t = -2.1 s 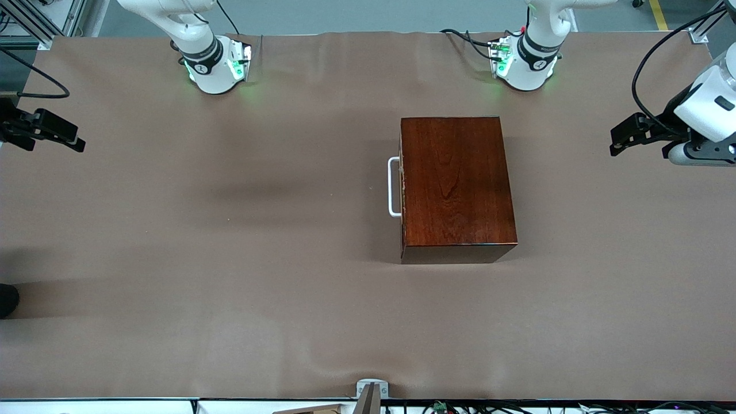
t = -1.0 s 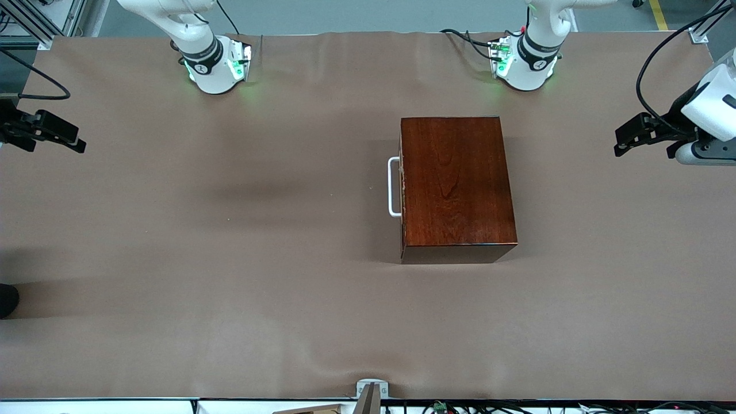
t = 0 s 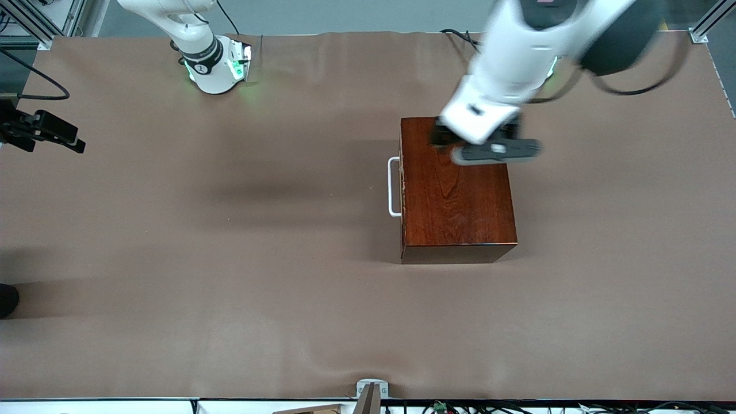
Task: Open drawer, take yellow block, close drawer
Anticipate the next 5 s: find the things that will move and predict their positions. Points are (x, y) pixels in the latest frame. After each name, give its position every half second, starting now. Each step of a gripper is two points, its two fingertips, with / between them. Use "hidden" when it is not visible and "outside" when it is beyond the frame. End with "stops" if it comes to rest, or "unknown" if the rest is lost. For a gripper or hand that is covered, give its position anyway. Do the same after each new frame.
robot's left gripper: (442, 151)/(487, 148) (365, 151)/(405, 145) (361, 167)/(398, 162) (347, 173)/(382, 170) (355, 182)/(388, 181) (361, 186)/(393, 186) (363, 188)/(395, 188) (361, 188)/(392, 188) (359, 190)/(390, 190) (357, 192)/(388, 191) (350, 192)/(381, 191)

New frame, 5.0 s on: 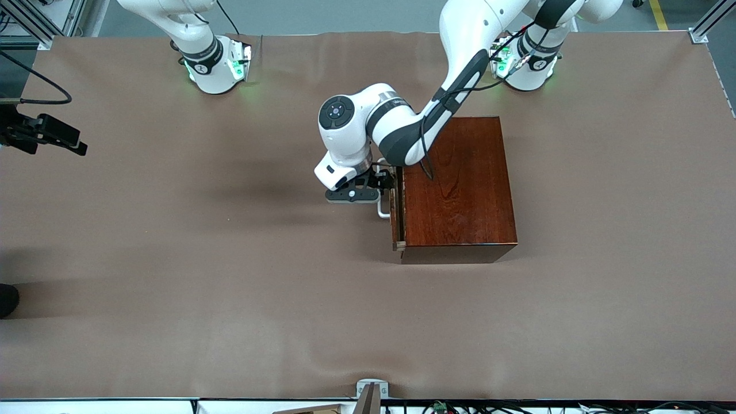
wooden drawer with white handle: (439, 191) (438, 191) (430, 191) (420, 191) (411, 191) (405, 191) (399, 191) stops
robot's left gripper: (349, 192)/(381, 191) (348, 192)/(380, 192) (342, 191)/(374, 192) (333, 192)/(365, 192) (319, 189)/(352, 192) (318, 190)/(351, 193) (309, 189)/(341, 192) (308, 189)/(340, 192) (304, 181)/(337, 183) (345, 165)/(384, 162) (470, 165)/(516, 166)
robot's right gripper: (38, 150)/(84, 151) (38, 150)/(84, 151) (38, 150)/(84, 151) (38, 150)/(84, 151) (38, 150)/(84, 151) (40, 151)/(85, 153) (42, 156)/(87, 157) (48, 164)/(92, 165) (71, 175)/(114, 175) (125, 192)/(166, 187) (183, 187)/(222, 171)

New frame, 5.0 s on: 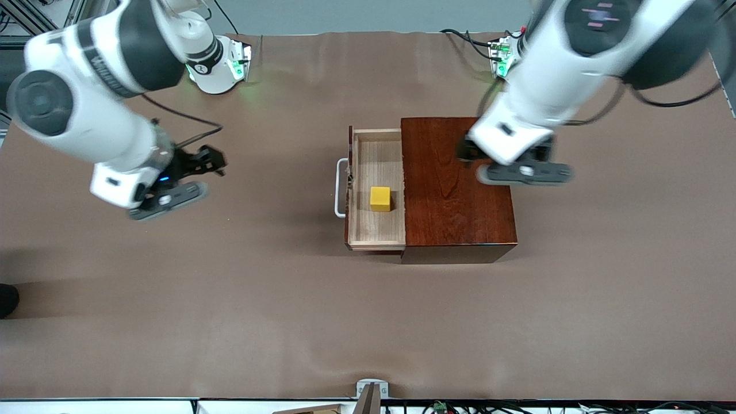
yellow block: (381, 199) (381, 199) (381, 199) (381, 199) (381, 199) (380, 199) (380, 200) (379, 200) (374, 203) (364, 210) (325, 220)
robot's left gripper: (464, 164)/(510, 165) (554, 179)/(601, 176) (580, 179)/(626, 173) (608, 174)/(655, 172) (610, 174)/(658, 173) (607, 173)/(654, 173) (606, 174)/(653, 174) stops
robot's right gripper: (180, 188)/(219, 172) (249, 197)/(282, 171) (296, 221)/(320, 191) (344, 216)/(359, 185) (366, 214)/(372, 183) (372, 211)/(377, 181) (378, 210)/(383, 181) (378, 210)/(379, 193) (377, 209)/(379, 191) (367, 216)/(372, 197) (322, 229)/(333, 209)

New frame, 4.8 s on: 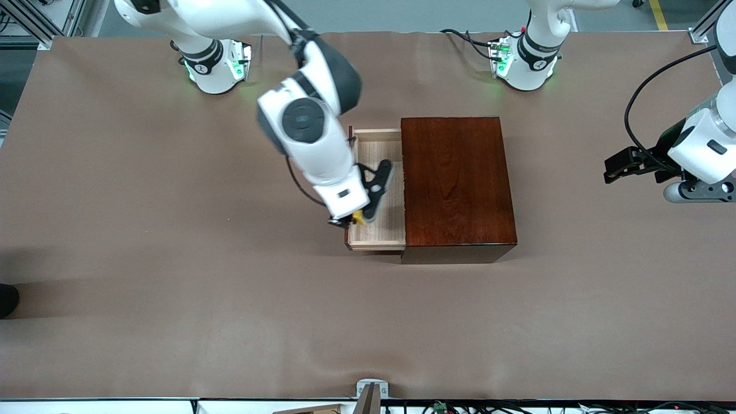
wooden drawer with white handle: (397, 191) (397, 191) (397, 191) (397, 191) (397, 191) (397, 191) (397, 191) (397, 191) (401, 191) (420, 191) (436, 191)
yellow block: (359, 214) (289, 226) (220, 229) (167, 221) (130, 215) (153, 222) (158, 232) (162, 242) (166, 247) stops
robot's left gripper: (608, 180)/(655, 179) (605, 179)/(653, 179) (518, 158)/(564, 169) (437, 138)/(477, 158) (375, 132)/(406, 158) (330, 147)/(342, 178) (333, 167)/(333, 198) (338, 174)/(337, 204) (346, 174)/(344, 204) (362, 172)/(360, 203) (388, 180)/(388, 212)
robot's right gripper: (352, 221)/(360, 201) (277, 237)/(291, 216) (203, 239)/(221, 222) (157, 222)/(178, 211) (120, 217)/(142, 212) (145, 222)/(164, 222) (146, 234)/(164, 236) (153, 243)/(170, 245) (156, 247)/(173, 249) (148, 247)/(177, 250) (134, 239)/(166, 242)

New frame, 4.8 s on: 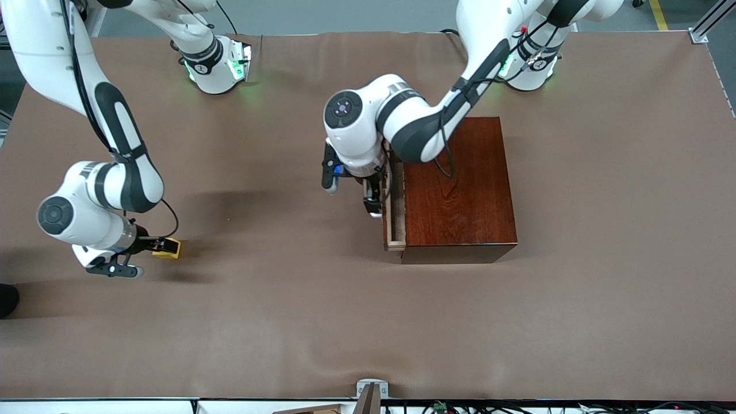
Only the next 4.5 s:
wooden drawer with white handle: (434, 191) (439, 191) (445, 191) stops
robot's left gripper: (378, 176)/(377, 207) (391, 181)/(393, 212) (399, 180)/(400, 212) (380, 192)/(386, 223) (389, 198)/(415, 227) (523, 197)/(572, 220) (598, 158)/(654, 172) (627, 162)/(680, 171) (622, 159)/(672, 160) (622, 159)/(673, 160)
robot's right gripper: (143, 246)/(173, 249) (122, 226)/(155, 229) (92, 193)/(129, 196) (50, 167)/(92, 169) (23, 141)/(69, 143) (24, 142)/(70, 144) stops

